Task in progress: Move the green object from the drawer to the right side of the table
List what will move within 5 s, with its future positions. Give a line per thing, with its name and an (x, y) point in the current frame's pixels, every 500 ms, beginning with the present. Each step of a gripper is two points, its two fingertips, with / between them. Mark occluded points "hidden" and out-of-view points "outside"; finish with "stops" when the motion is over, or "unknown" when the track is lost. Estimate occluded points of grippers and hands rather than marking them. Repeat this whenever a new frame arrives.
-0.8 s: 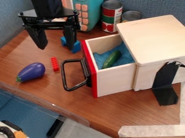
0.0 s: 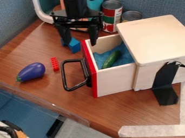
green toy cucumber: (111, 60) (111, 60) (111, 60) (111, 60) (111, 60) (111, 60) (110, 58) (108, 53) (106, 35) (77, 27) (63, 33)
black robot gripper: (67, 44)/(93, 46) (78, 45)/(101, 50) (89, 47)/(108, 54) (94, 50)/(113, 58) (97, 55)/(116, 62) (99, 60)/(119, 67) (102, 60)/(116, 65) (103, 55)/(114, 60) (102, 37)/(114, 41) (73, 31)/(86, 34) (60, 37)/(71, 38)

